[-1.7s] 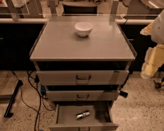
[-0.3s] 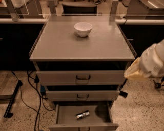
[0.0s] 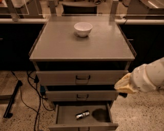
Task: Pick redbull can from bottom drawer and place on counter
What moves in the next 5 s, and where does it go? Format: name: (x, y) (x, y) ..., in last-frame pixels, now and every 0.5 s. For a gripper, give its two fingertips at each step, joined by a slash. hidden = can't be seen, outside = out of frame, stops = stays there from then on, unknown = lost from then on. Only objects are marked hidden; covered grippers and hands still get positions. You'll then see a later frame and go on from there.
gripper with yellow fingers: (115, 86)/(115, 88) (114, 87)/(114, 88) (111, 99)/(111, 101) (108, 104)/(108, 105) (107, 105)/(107, 106) (105, 105)/(106, 106) (104, 105)/(104, 107) (103, 107)/(103, 108) (102, 108)/(102, 110) (99, 113)/(99, 114) (97, 115)/(98, 116)

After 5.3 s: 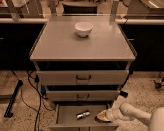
gripper with yellow fingers: (97, 116)/(98, 117) (97, 114)/(97, 116) (96, 113)/(96, 114) (94, 112)/(94, 114) (92, 112)/(92, 113) (92, 107)/(91, 120) (92, 106)/(91, 121) (91, 107)/(90, 119) (89, 108)/(89, 120) (87, 108)/(87, 120) (86, 110)/(86, 119)

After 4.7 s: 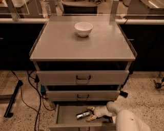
silver and blue Red Bull can: (83, 115) (83, 116) (83, 116) (83, 116) (84, 115) (87, 113) (91, 108) (90, 107) (90, 107) (92, 105) (94, 100)
gripper with yellow fingers: (87, 108)/(86, 121) (86, 110)/(86, 119) (85, 111)/(85, 118) (86, 111)/(85, 118) (88, 110)/(87, 118) (91, 108)/(90, 115) (95, 103)/(94, 111) (94, 102)/(93, 110) (94, 102)/(93, 110) (97, 99)/(96, 108) (99, 94)/(97, 103)

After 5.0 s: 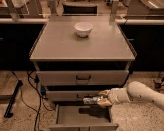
silver and blue Red Bull can: (94, 100) (93, 99) (94, 92) (94, 84) (94, 79) (94, 66) (94, 53) (93, 45) (92, 46) (91, 46) (91, 46)
gripper with yellow fingers: (99, 94)/(97, 103) (98, 93)/(97, 103) (100, 85)/(99, 96) (101, 76)/(100, 88) (100, 72)/(99, 83) (101, 58)/(99, 69) (101, 46)/(99, 56) (101, 39)/(97, 49) (100, 40)/(96, 49) (98, 42)/(95, 50) (98, 42)/(94, 50)

